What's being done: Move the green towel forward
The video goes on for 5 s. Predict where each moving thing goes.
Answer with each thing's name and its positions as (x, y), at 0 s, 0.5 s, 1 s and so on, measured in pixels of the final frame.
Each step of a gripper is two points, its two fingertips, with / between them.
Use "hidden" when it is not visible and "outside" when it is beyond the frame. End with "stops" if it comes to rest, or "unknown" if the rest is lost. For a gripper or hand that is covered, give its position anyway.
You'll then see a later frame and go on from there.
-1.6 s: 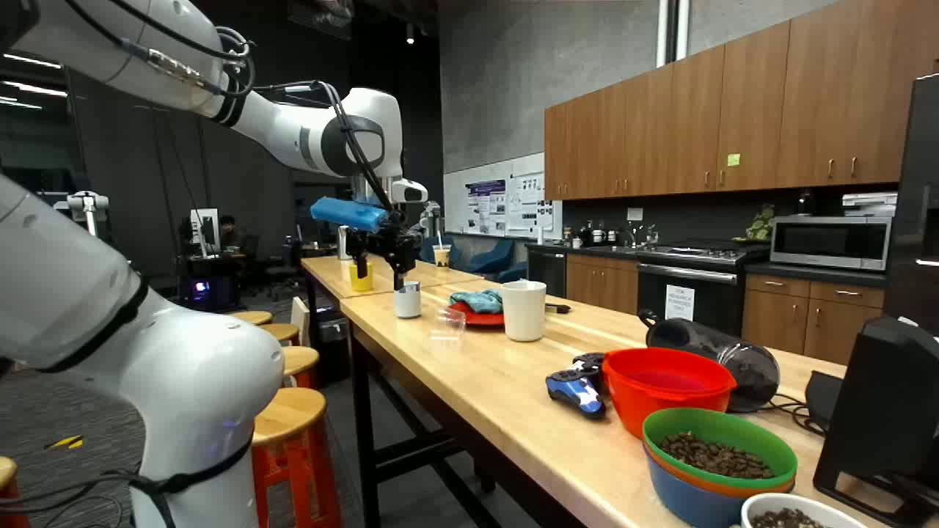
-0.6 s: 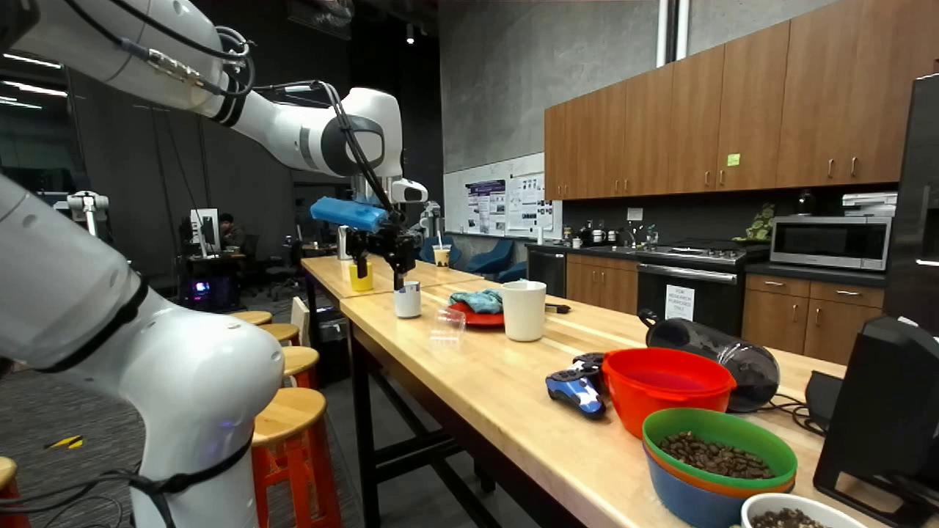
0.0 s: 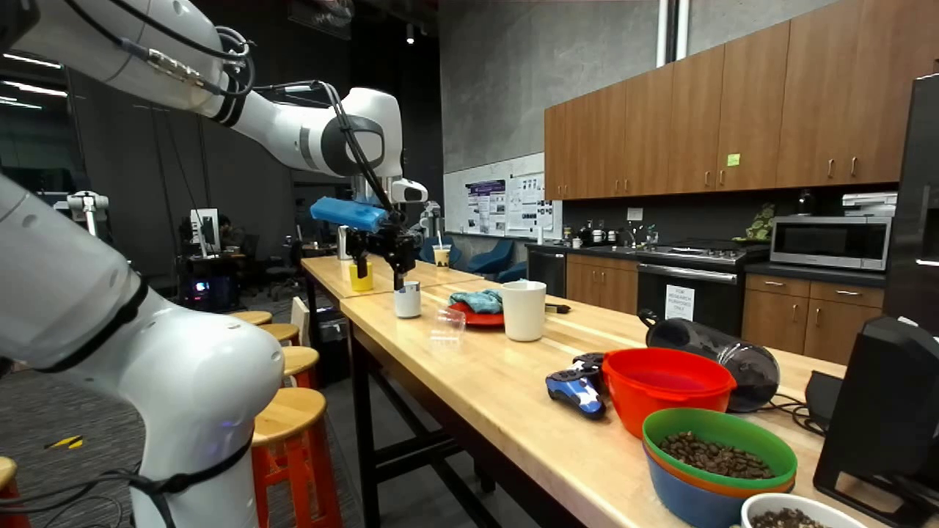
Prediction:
gripper: (398, 290)/(365, 279) (399, 287)/(366, 277) (405, 262)/(372, 257) (418, 256)/(386, 258) (457, 250)/(425, 257) (489, 246)/(459, 259) (497, 253)/(470, 270) (496, 242)/(476, 265) (511, 256)/(488, 279) (521, 263)/(496, 285) (519, 264)/(493, 286)

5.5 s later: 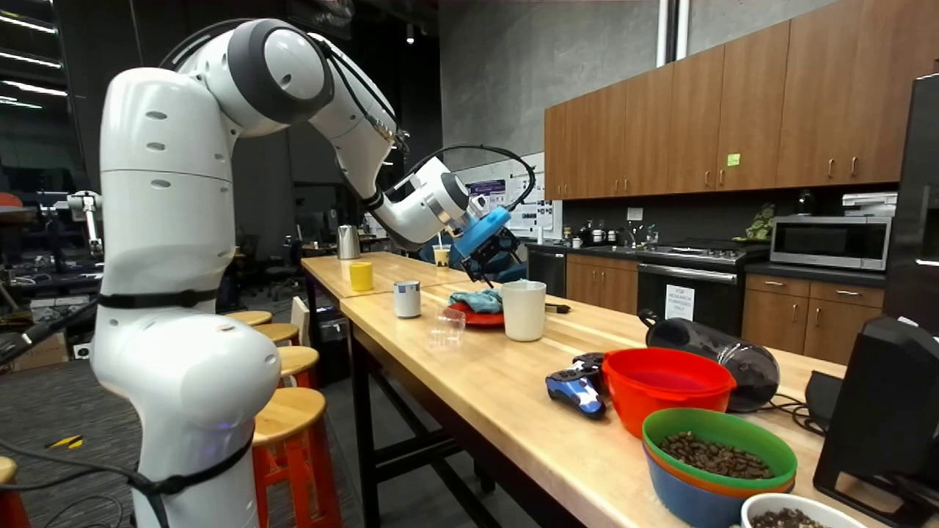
green towel: (480, 302) (480, 302) (480, 302) (480, 302) (480, 302) (481, 301) (490, 296) (503, 282) (510, 260) (508, 245) (500, 236)
gripper: (519, 264)/(493, 286) (515, 273)/(490, 295) (524, 270)/(502, 294) (533, 269)/(512, 294) (533, 277)/(513, 302) (531, 280)/(520, 296) (528, 280)/(527, 282) (527, 248)/(526, 249) (527, 211)/(526, 212) (526, 187)/(525, 189) (518, 170)/(517, 171)

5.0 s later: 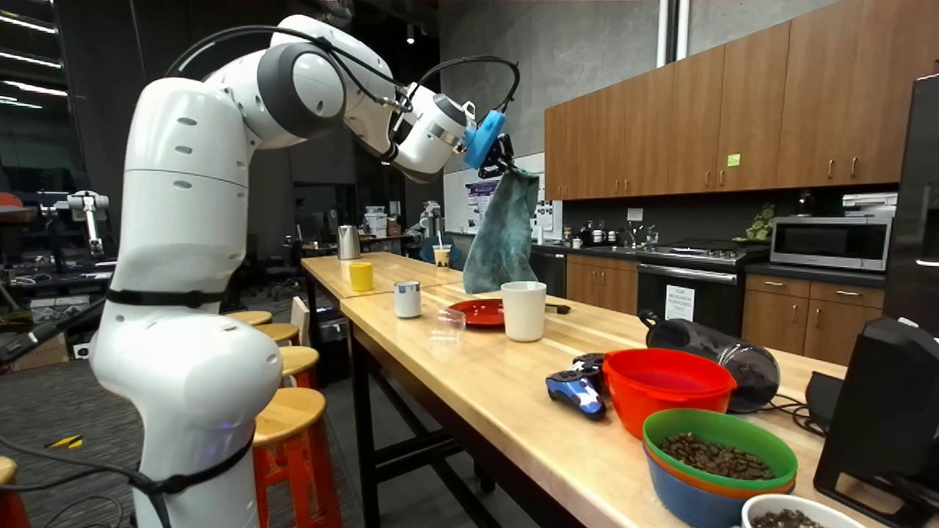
green towel: (500, 236) (491, 218) (482, 200) (467, 209) (455, 229) (447, 255) (452, 272) (464, 284) (473, 289) (479, 293) (482, 295)
gripper: (518, 170)/(517, 171) (516, 141)/(515, 143) (497, 122)/(496, 123) (479, 133)/(479, 134) (472, 152)/(471, 154) (467, 177)/(466, 178) (478, 220)/(477, 221) (497, 232)/(495, 233) (508, 229)/(507, 230) (516, 232)/(505, 241) (515, 202)/(491, 225)

